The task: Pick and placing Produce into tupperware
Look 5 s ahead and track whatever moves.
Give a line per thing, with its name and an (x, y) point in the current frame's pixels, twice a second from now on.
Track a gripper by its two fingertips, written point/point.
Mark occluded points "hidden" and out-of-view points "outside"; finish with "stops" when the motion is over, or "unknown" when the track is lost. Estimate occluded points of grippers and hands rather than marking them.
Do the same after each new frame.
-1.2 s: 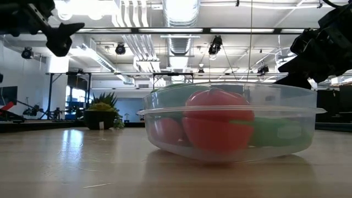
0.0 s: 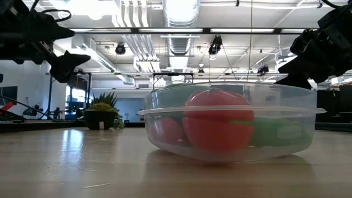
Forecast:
robot's left gripper: (85, 60)/(70, 39) (85, 68)/(72, 48) (85, 74)/(73, 54) (85, 75)/(73, 56) (85, 80)/(72, 62) (85, 85)/(73, 68) stops
robot's right gripper: (278, 73)/(269, 88) (279, 75)/(268, 86) (274, 67)/(264, 77) (268, 35)/(260, 56) (281, 27)/(267, 53) (287, 13)/(271, 39) (286, 27)/(272, 50) stops

